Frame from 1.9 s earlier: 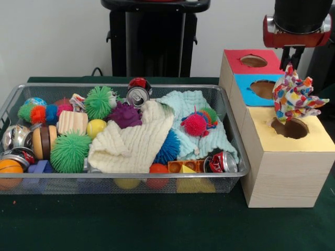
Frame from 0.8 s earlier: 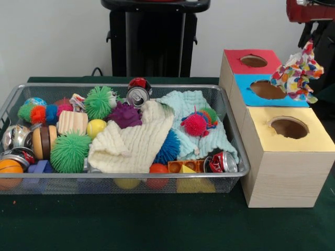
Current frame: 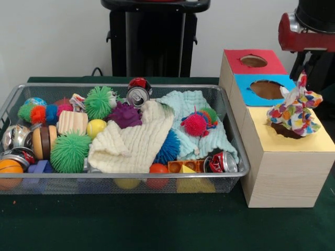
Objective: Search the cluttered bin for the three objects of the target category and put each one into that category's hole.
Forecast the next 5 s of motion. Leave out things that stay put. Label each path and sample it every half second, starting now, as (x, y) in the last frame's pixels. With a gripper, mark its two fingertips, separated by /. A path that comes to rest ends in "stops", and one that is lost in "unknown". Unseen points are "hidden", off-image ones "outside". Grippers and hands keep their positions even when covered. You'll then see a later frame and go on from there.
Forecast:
crumpled polka-dot paper: (295, 109) (293, 111) (296, 105) (300, 102) (301, 101) (299, 102) (297, 105) (296, 114) (294, 122) (292, 124) (292, 124)
gripper: (295, 81)/(295, 81) (290, 83)/(290, 83) (296, 75)/(296, 75) (300, 72)/(300, 72) (302, 71)/(302, 71) (299, 73)/(299, 73) (298, 75)/(298, 75) (295, 86)/(295, 86) (287, 101)/(287, 101) (274, 110)/(274, 110) (269, 116)/(269, 116)

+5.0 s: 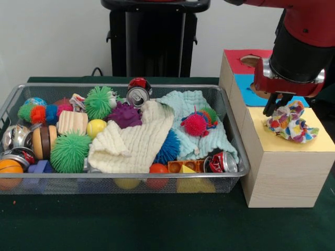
crumpled polka-dot paper: (291, 123) (300, 129) (313, 129) (310, 133) (289, 137) (269, 149) (281, 133) (325, 88) (334, 49) (327, 56) (318, 68)
gripper: (268, 115)/(268, 115) (283, 119)/(283, 119) (320, 121)/(320, 121) (318, 129)/(318, 129) (295, 133)/(295, 133) (270, 138)/(270, 138) (279, 125)/(279, 125) (326, 60)/(326, 60) outside outside (318, 38)/(318, 38)

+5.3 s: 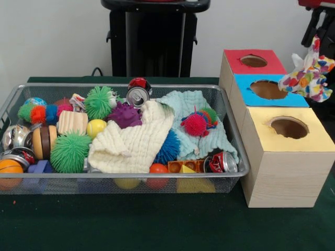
crumpled polka-dot paper: (309, 76) (304, 77) (295, 87) (283, 98) (280, 104) (279, 109) (279, 113) (280, 121) (285, 127) (292, 130) (295, 129)
gripper: (309, 45)/(309, 45) (304, 47)/(304, 47) (296, 55)/(296, 55) (284, 69)/(284, 69) (279, 80)/(279, 80) (278, 93)/(278, 93) (273, 101)/(273, 101) (273, 109)/(273, 109) (286, 122)/(286, 122) (306, 138)/(306, 138) (308, 143)/(308, 143)

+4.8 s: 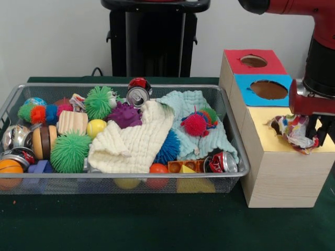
crumpled polka-dot paper: (296, 132) (295, 126) (294, 123) (292, 119) (288, 117) (281, 119) (281, 122) hidden hidden hidden hidden
gripper: (309, 145)/(309, 145) (309, 137)/(309, 137) (308, 134)/(308, 134) (306, 127)/(306, 127) (296, 126)/(296, 126) (286, 129)/(286, 129) (286, 131)/(286, 131) (287, 140)/(287, 140) (281, 147)/(281, 147) (281, 149)/(281, 149) (281, 160)/(281, 160)

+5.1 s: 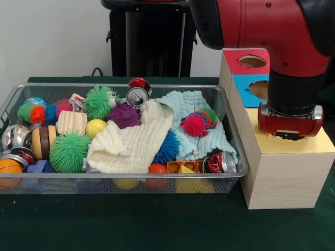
crumpled polka-dot paper: hidden hidden hidden (288, 140) (288, 140) (288, 140) hidden hidden hidden (290, 137) (290, 133)
gripper: (281, 161)/(281, 161) (286, 164)/(286, 164) (286, 164)/(286, 164) (288, 163)/(282, 163) (290, 163)/(280, 163) (290, 162)/(280, 163) (287, 163)/(287, 163) (287, 163)/(287, 163) (285, 160)/(285, 160) (283, 154)/(283, 154) (284, 150)/(284, 150)

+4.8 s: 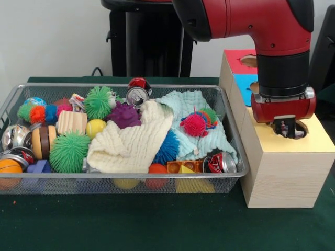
crumpled polka-dot paper: (290, 136) (289, 129) (289, 129) (290, 129) (289, 134) (283, 145) hidden hidden hidden hidden hidden
gripper: (283, 152)/(283, 152) (280, 138)/(280, 138) (277, 106)/(277, 106) (283, 116)/(283, 116) (284, 127)/(284, 127) (280, 137)/(280, 137) (280, 144)/(280, 144) (278, 141)/(278, 141) (274, 118)/(274, 118) (261, 98)/(261, 98) (236, 85)/(236, 85)

